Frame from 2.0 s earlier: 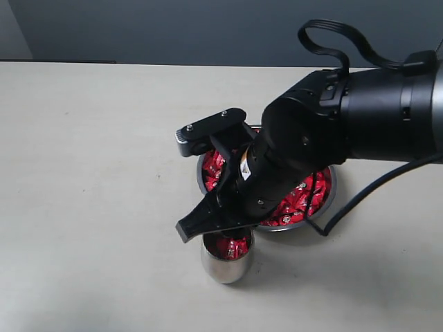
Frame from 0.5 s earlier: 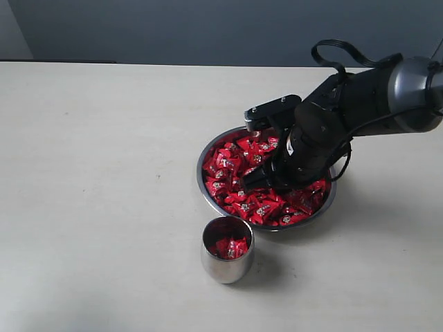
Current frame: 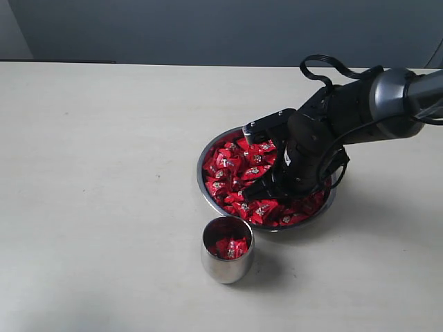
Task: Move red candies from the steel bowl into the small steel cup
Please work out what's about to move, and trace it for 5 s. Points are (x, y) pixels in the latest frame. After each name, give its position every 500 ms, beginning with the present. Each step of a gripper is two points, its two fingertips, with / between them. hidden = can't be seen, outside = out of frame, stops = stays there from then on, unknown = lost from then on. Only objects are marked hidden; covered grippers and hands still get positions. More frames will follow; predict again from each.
red wrapped candy: hidden (289, 194) (290, 163) (280, 172) hidden hidden hidden hidden (224, 248) stops
robot's right gripper: (274, 202)/(291, 195) (281, 194)/(290, 190) (276, 159)/(287, 155) (247, 152)/(259, 148) (232, 215)/(243, 207) (220, 220)/(231, 212) (212, 226)/(223, 218) (208, 229)/(226, 215) (212, 189)/(231, 175) (269, 107)/(289, 100) (254, 132)/(271, 125)

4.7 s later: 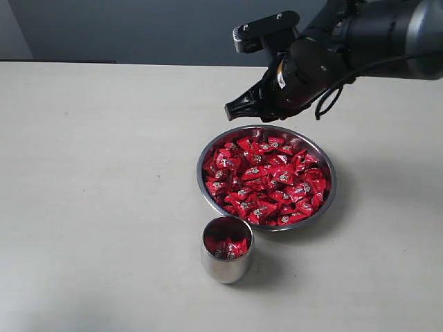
red wrapped candy: (276, 142) hidden hidden hidden hidden (271, 140) hidden hidden hidden hidden (222, 236)
robot's right gripper: (257, 114)/(275, 108) (247, 150)/(263, 144) (241, 151)/(264, 143) (246, 163)/(260, 158) (254, 157)/(255, 156) (262, 131)/(263, 131) (275, 144)/(276, 144) (229, 203)/(230, 202) (228, 216)/(229, 216) (217, 228)/(227, 221) (221, 181)/(239, 169)

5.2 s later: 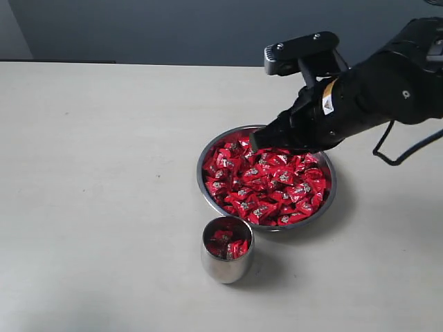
red wrapped candy: (280, 161) (280, 161) (280, 161) (280, 161) (281, 161) (286, 163) (288, 165) (289, 165) (306, 125) (276, 164) (241, 205)
robot's right gripper: (269, 146)/(288, 139) (267, 161)/(292, 159) (268, 166)/(295, 166) (252, 165)/(277, 174) (263, 170)/(289, 179) (271, 167)/(297, 175) (272, 174)/(294, 181) (278, 175)/(289, 177) (290, 120)/(302, 120) (255, 168)/(267, 165) (217, 207)/(230, 201)

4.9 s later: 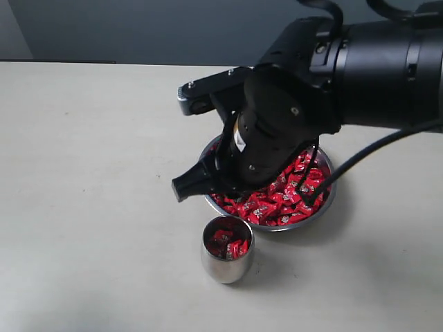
red wrapped candy: (242, 199) (238, 227) (235, 238) (232, 247) (228, 250) stops
robot's right gripper: (220, 195)/(233, 189) (219, 218)/(231, 212) (210, 219)/(223, 212) (207, 221)/(225, 211) (292, 149)/(310, 141) (286, 167)/(303, 161) (277, 169)/(293, 164) (288, 168)/(304, 164) (295, 159)/(311, 154) (289, 154)/(304, 151) (295, 172)/(309, 168)

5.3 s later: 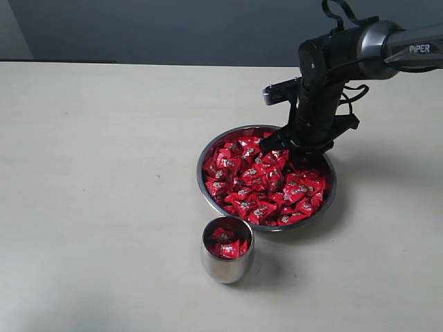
red wrapped candy: hidden hidden hidden (300, 165) hidden hidden (300, 165) (277, 154) (263, 175) (233, 214) (229, 227)
robot's right gripper: (291, 167)/(305, 163) (286, 153)/(300, 149) (288, 150)/(302, 146) (289, 169)/(303, 164) (289, 174)/(302, 170) (291, 174)/(300, 171) (290, 166)/(300, 163) (270, 153)/(280, 150) (258, 168)/(269, 162) (215, 218)/(226, 210) (219, 230)/(230, 221)

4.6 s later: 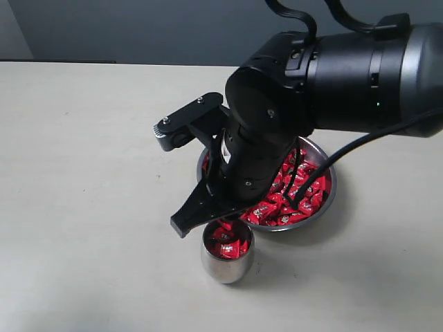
red wrapped candy: (226, 223) (230, 228) (235, 233) stops
robot's right gripper: (214, 220)/(225, 211) (219, 233)/(230, 224) (212, 235)/(227, 222) (211, 236)/(229, 220) (265, 147)/(284, 134) (264, 162)/(283, 155) (249, 163)/(267, 156) (219, 136)/(235, 129) (211, 163)/(226, 156) (213, 172)/(228, 164) (226, 175)/(240, 166)

